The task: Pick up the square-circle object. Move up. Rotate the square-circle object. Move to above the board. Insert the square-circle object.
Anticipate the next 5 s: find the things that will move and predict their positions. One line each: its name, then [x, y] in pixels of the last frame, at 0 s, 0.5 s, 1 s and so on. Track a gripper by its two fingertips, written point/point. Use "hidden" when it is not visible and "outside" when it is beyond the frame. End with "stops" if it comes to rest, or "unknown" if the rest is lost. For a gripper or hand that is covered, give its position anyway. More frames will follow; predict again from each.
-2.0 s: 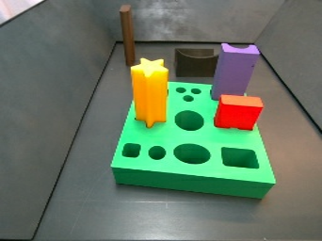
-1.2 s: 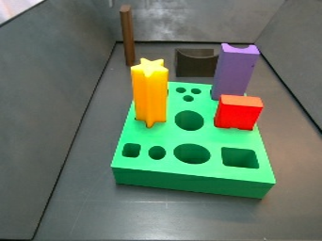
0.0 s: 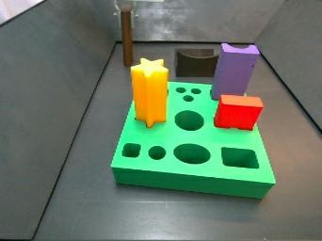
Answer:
brown square-circle peg: [127, 36] [130, 35] [131, 17] [137, 5] [139, 17] [140, 36] [141, 42] stops
gripper: [135, 28]/[121, 27] [138, 24]/[124, 23] [137, 3]/[122, 3] outside [149, 3]/[133, 2] [150, 28]/[135, 28] [160, 29]/[128, 29] [159, 2]/[124, 2] [157, 4]/[125, 1] [154, 6]/[129, 0] [149, 7]/outside

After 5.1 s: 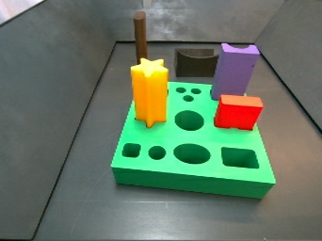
brown square-circle peg: [141, 42] [141, 42] [141, 42] [141, 43] [144, 32] [148, 15] [151, 1] stops
gripper: [148, 7]/outside [142, 7]/outside [140, 16]/[141, 6] [141, 39]/[142, 28] [146, 26]/[145, 22] outside outside outside outside outside outside

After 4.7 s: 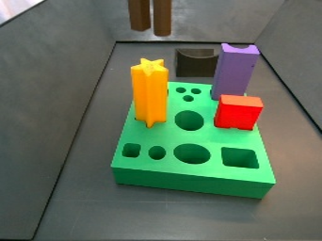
brown square-circle peg: [150, 0] [148, 0] [144, 0] [141, 31] [137, 61] [134, 82] [130, 97] [137, 103] [144, 103] [141, 104] [138, 112]
gripper: outside outside outside outside [159, 51]/[126, 49] [142, 81]/[110, 80] [142, 91]/[110, 91] [158, 96]/[127, 95] [164, 96]/[133, 95] [157, 100]/[126, 99] [157, 104]/[126, 102]

